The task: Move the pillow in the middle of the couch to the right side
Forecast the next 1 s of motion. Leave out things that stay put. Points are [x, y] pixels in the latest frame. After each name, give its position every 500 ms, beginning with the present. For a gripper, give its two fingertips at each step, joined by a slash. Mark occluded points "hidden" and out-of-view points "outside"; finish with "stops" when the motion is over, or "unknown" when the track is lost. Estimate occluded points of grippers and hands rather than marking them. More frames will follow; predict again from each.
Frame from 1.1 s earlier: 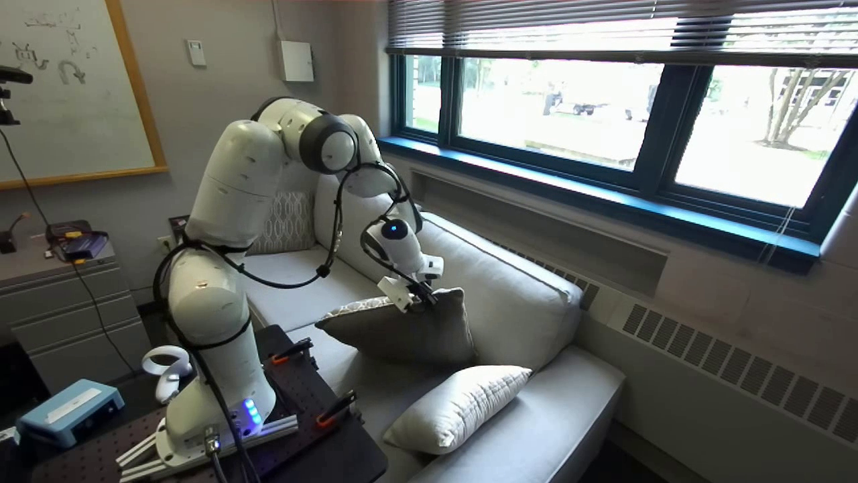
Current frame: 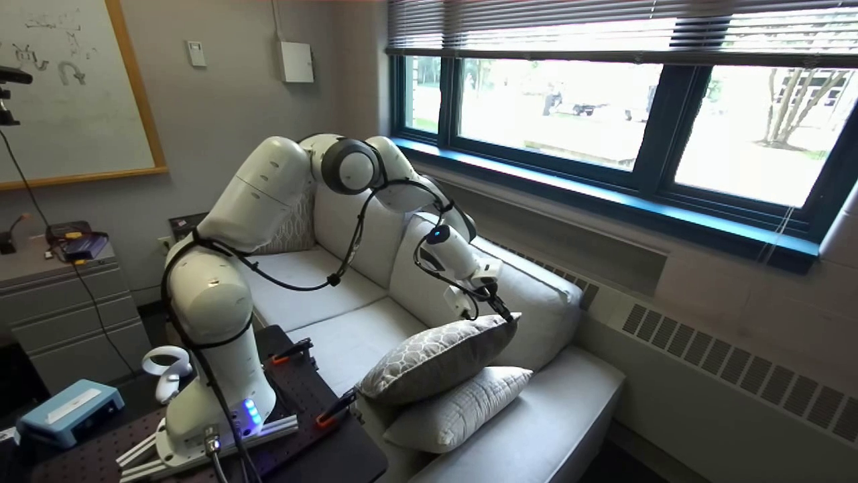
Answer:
gripper: [510, 319]/[510, 319] [531, 315]/[531, 314] [514, 302]/[505, 297]

